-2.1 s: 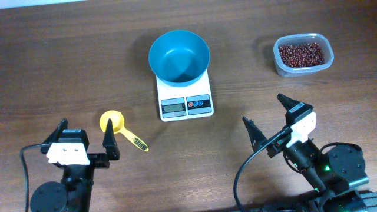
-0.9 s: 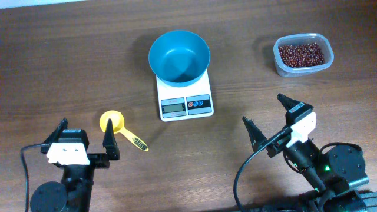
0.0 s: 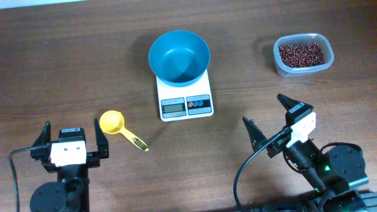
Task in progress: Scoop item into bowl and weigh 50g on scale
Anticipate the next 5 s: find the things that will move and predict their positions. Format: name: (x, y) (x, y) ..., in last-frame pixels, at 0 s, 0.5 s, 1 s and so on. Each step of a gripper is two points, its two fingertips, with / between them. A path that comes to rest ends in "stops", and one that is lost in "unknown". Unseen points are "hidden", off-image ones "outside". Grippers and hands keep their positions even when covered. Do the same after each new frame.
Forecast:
robot's left gripper: (50, 123)/(95, 120) (77, 117)/(119, 123) (80, 118)/(121, 123) (65, 107)/(108, 107) (86, 121)/(125, 123) (126, 132)/(152, 139) (67, 126)/(105, 108) (78, 134)/(113, 116) (86, 140)/(116, 117) (101, 135)/(112, 123) (108, 130)/(108, 130)

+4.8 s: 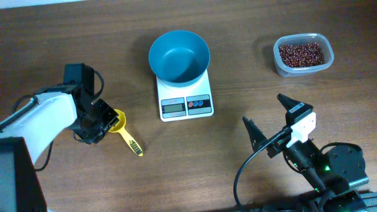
yellow measuring scoop: (121, 130) (118, 125) (120, 124) (122, 121) (123, 116) (124, 115) (125, 128) (128, 128) (131, 125) (132, 127) (132, 129)
robot's left gripper: (104, 134)/(112, 125) (104, 127)/(104, 127) (111, 126)/(111, 126) (113, 128)/(113, 128) (113, 131)/(113, 131) (108, 124)/(108, 124) (110, 141)/(110, 141) (115, 140)/(115, 140) (121, 141)/(121, 141) (100, 132)/(100, 132) (108, 154)/(108, 154)

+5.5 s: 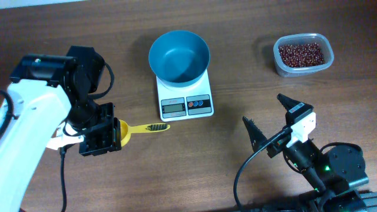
yellow measuring scoop: (132, 131) (131, 128) (129, 120) (126, 116) (133, 118) (140, 115) (147, 117) (166, 120) (188, 132) (192, 133) (194, 135)
robot's left gripper: (119, 149)/(119, 149) (119, 144)/(119, 144) (115, 137)/(115, 137) (112, 132)/(112, 132) (117, 133)/(117, 133) (124, 127)/(124, 127) (134, 130)/(134, 130) (151, 131)/(151, 131) (175, 138)/(175, 138) (177, 139)/(177, 139) (179, 141)/(179, 141)
robot's right gripper: (245, 117)/(277, 96) (245, 117)/(277, 96) (245, 117)/(277, 96) (245, 117)/(277, 96) (235, 130)/(255, 110) (238, 125)/(242, 126) (233, 128)/(229, 141) (215, 133)/(214, 145) (203, 133)/(204, 140) (203, 135)/(203, 140) (202, 138)/(202, 141)

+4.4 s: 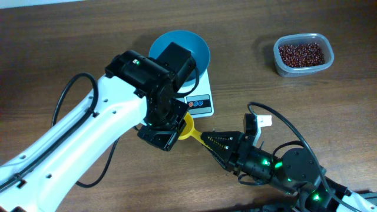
yellow measuring scoop: (191, 133) (194, 135) (194, 136) (196, 138) (206, 138) (242, 112) (281, 111) (303, 113) (318, 104) (334, 96) (337, 95)
robot's left gripper: (176, 138)/(176, 138) (179, 141)/(179, 141) (179, 141)/(179, 141) (171, 153)/(182, 136) (114, 135)/(137, 103) (106, 127)/(127, 93) (116, 130)/(149, 106) (175, 119)/(197, 118) (190, 104)/(190, 104) (193, 106)/(193, 106) (192, 102)/(192, 102)
robot's right gripper: (203, 135)/(203, 140) (202, 138)/(202, 141) (202, 139)/(202, 140) (203, 142)/(203, 142) (213, 141)/(214, 141) (256, 111)/(256, 110) (291, 117)/(292, 117) (302, 127)/(302, 126) (329, 104)/(329, 104) (333, 105)/(333, 105) (335, 104)/(335, 104)

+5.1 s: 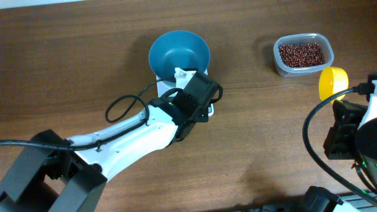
yellow measuring scoop: (338, 94) (340, 95) (340, 95) (340, 95) (340, 95) (340, 95) (340, 95) (328, 72) (318, 29) hidden (311, 6)
robot's left gripper: (191, 102)/(191, 102) (189, 102)/(189, 102) (190, 101)/(190, 101) (191, 100)/(191, 100) (191, 102)/(191, 102) (191, 102)/(191, 102) (193, 109)/(193, 109) (155, 94)/(162, 94) (88, 65)/(131, 54) (110, 49)/(147, 40) (110, 32)/(144, 22)
robot's right gripper: (335, 104)/(335, 104) (337, 104)/(338, 104) (338, 105)/(338, 105) (338, 105)/(338, 105) (338, 105)/(338, 105) (338, 105)/(338, 105) (338, 105)/(338, 105) (334, 86)/(334, 86) (308, 40)/(309, 40) (324, 40)/(324, 40) (307, 18)/(307, 18)

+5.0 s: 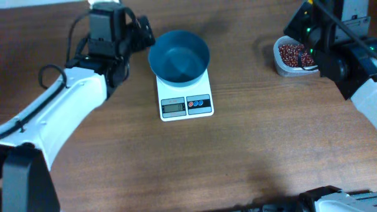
yellow measuring scoop: (311, 6) (304, 38) (311, 46) (306, 45) (306, 45) (306, 45) (306, 45) hidden hidden hidden hidden
robot's left gripper: (110, 32)/(144, 22) (77, 27)/(116, 20) (116, 42)/(157, 64) (116, 48)/(159, 73) (109, 94)/(149, 120) (118, 88)/(155, 117) stops
robot's right gripper: (307, 18)/(307, 18) (300, 47)/(300, 47) (308, 49)/(308, 49) (306, 48)/(306, 48) (306, 48)/(306, 48) (306, 48)/(306, 48) (305, 51)/(305, 51) (315, 53)/(315, 53) (315, 48)/(315, 48) (315, 53)/(315, 53) (307, 60)/(307, 60)

